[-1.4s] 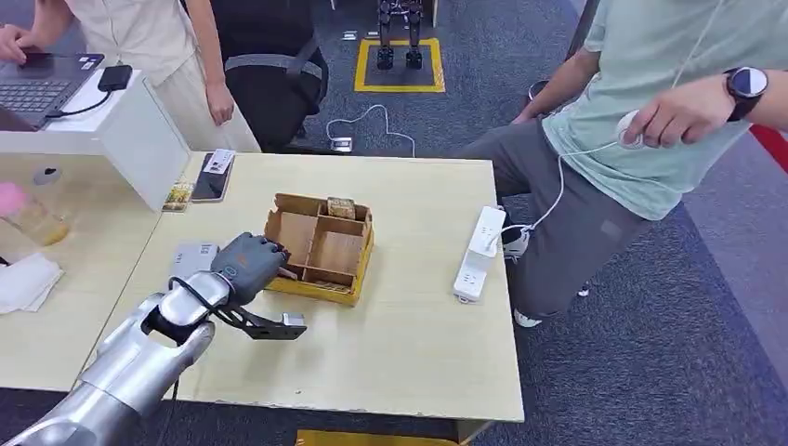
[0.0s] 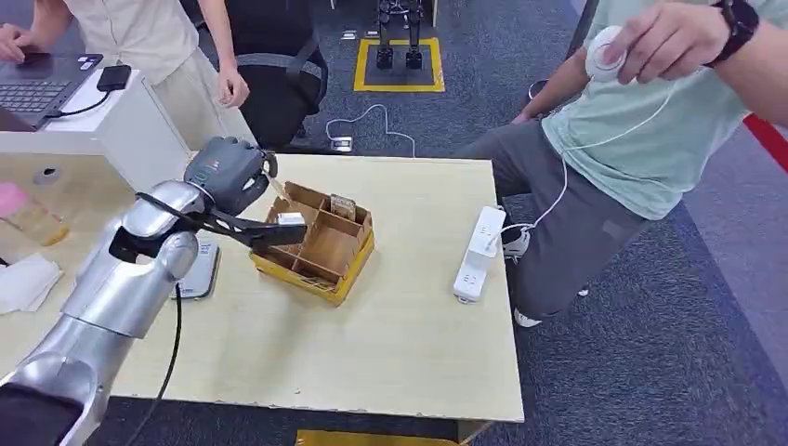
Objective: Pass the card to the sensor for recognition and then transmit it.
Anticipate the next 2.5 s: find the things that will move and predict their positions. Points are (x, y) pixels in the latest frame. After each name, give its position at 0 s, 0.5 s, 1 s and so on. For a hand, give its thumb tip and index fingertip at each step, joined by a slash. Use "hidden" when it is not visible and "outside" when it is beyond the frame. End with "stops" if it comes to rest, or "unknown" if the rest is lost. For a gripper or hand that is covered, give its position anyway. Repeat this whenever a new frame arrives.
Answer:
thin tan card: (278, 189) (247, 128) (166, 112) (149, 121) (152, 125) (191, 125)
white round wired device: (606, 54) (592, 121) (611, 147) (621, 152) (624, 150) (651, 173)
left robot hand: (266, 179)/(272, 163) (231, 116)/(237, 100) (153, 103)/(151, 80) (135, 105)/(128, 74) (137, 96)/(127, 71) (138, 90)/(133, 69)
standing person's right-side hand: (222, 100)/(229, 105) (234, 99)/(251, 111) (196, 111)/(204, 121) (151, 118)/(158, 130) (151, 121)/(159, 133) (191, 120)/(199, 129)
seated person's right-side hand with watch: (616, 34)/(606, 62) (600, 100)/(599, 136) (616, 121)/(617, 165) (625, 125)/(627, 171) (629, 123)/(632, 168) (640, 147)/(659, 192)

